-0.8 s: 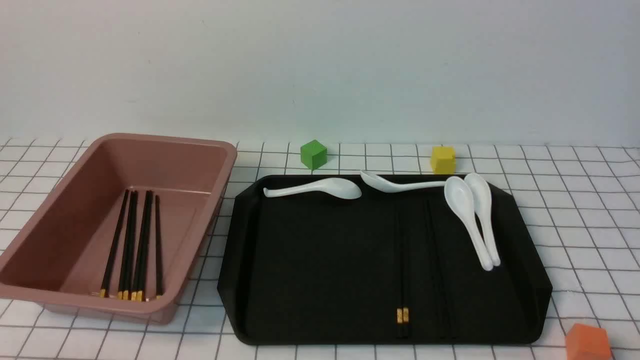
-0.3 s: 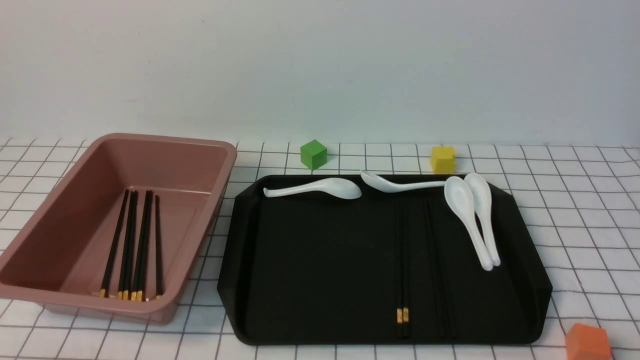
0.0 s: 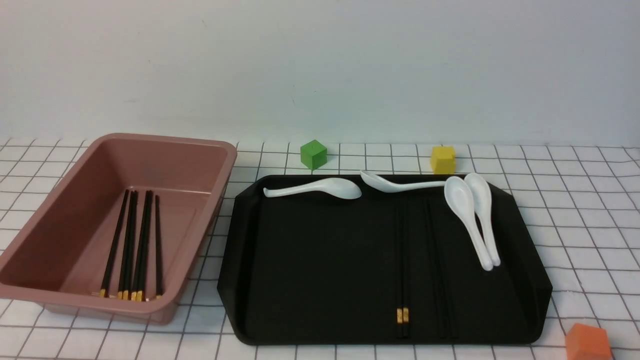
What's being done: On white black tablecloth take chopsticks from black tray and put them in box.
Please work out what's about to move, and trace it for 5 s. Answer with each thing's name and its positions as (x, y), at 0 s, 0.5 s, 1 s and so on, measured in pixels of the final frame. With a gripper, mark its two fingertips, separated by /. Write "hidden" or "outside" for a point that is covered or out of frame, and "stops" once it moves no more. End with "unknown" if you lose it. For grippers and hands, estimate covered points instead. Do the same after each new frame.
pair of black chopsticks with gold bands: (403, 268) (403, 268) (403, 268) (403, 268) (403, 268) (398, 251) (392, 230) (386, 209) (229, 180) (149, 225) (151, 241)
robot's right gripper: outside outside outside outside (510, 322)/(516, 322) (390, 297)/(419, 295) (400, 319)/(414, 319) (381, 249)/(394, 250) (187, 187)/(201, 188) (140, 242)/(161, 241) (270, 104)/(270, 104)

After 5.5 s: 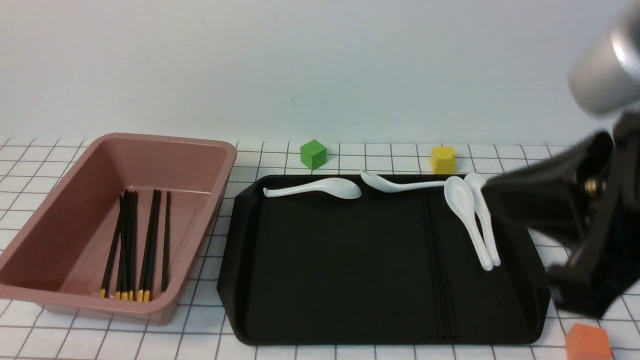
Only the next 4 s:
robot's right gripper: (489, 194)/(489, 194) (551, 301)/(552, 300) (540, 353)/(541, 351) outside outside outside stops

